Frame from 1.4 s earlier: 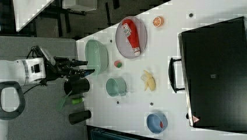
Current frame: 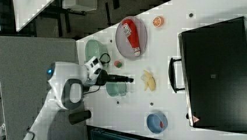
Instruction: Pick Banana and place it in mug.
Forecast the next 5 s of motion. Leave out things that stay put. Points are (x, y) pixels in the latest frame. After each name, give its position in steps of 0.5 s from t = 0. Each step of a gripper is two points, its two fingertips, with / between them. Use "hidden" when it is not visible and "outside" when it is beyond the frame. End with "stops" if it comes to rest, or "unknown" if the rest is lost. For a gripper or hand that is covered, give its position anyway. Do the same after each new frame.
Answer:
yellow peeled toy banana: (149, 81) (149, 81) (149, 81) (146, 79) (141, 76) (109, 78) (92, 80) (90, 82) (93, 83) (104, 85) (114, 86)
robot gripper: (128, 79)/(134, 80) (137, 79)/(143, 81) (147, 79)/(152, 81) (147, 78)/(152, 80) (140, 76)/(146, 78) (109, 80)/(114, 81) (92, 83)/(97, 84) (90, 85)/(95, 86) (90, 85)/(96, 87) (95, 84)/(103, 87) (100, 83)/(110, 88)

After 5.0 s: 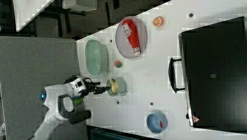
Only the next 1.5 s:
robot gripper: (100, 83)/(110, 88) (91, 82)/(104, 92) (82, 81)/(98, 96) (77, 81)/(95, 98)

